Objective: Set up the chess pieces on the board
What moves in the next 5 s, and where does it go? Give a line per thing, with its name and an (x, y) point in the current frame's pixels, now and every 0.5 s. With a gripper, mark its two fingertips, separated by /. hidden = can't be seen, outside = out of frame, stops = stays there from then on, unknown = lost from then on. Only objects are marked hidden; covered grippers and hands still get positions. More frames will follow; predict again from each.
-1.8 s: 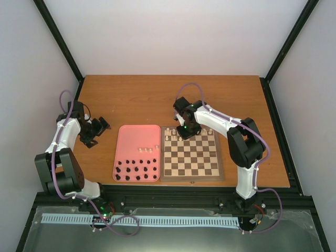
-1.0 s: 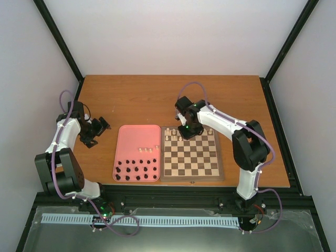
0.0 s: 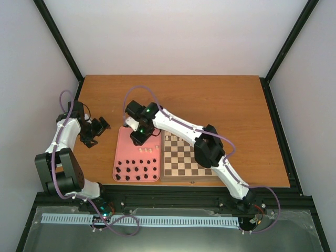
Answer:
robot's right gripper: (135, 145)/(140, 140) (136, 154)/(141, 149) (139, 152)/(141, 149) (140, 147)/(141, 146) (171, 125)/(173, 124) (189, 137)/(191, 137) (192, 137)/(193, 136) (192, 137)/(194, 136) (192, 137)/(194, 136) (191, 138)/(194, 137) (189, 139)/(196, 136)

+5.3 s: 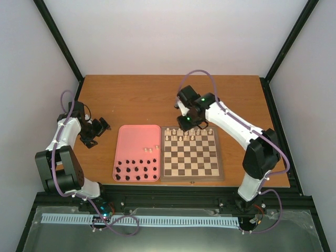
robot's right gripper: (180, 128)/(187, 124) (145, 142)/(150, 137) (140, 153)/(145, 147) (143, 153)/(148, 148) (145, 150)/(146, 148) (159, 124)/(161, 123) (196, 137)/(197, 136) (198, 137)/(200, 136) stops

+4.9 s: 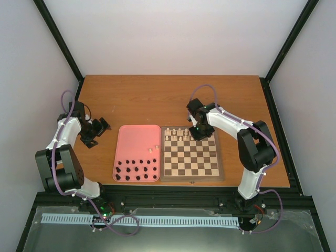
robot's right gripper: (198, 138)/(201, 137) (196, 137)/(202, 135) (159, 127)/(165, 123) (145, 149)/(150, 145) (147, 152)/(152, 148) (149, 152)/(151, 150) (145, 144)/(147, 143) (183, 123)/(184, 122) (205, 137)/(207, 136) stops

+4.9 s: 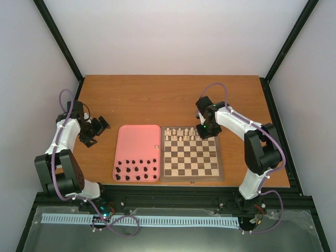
robot's right gripper: (205, 137)/(207, 136) (205, 137)/(207, 136) (204, 137)/(207, 136) (203, 136)/(209, 134) (162, 131)/(169, 127) (152, 148)/(158, 143) (154, 150)/(159, 145) (156, 149)/(158, 147) (155, 138)/(156, 137) (204, 126)/(206, 125) (211, 137)/(212, 136)

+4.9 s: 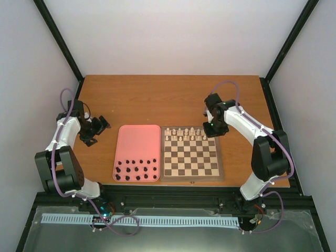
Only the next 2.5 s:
robot's right gripper: (211, 136)/(212, 135) (210, 137)/(212, 137) (211, 138)/(213, 137) (211, 138)/(213, 137) (209, 136)/(215, 135) (204, 116)/(224, 113)

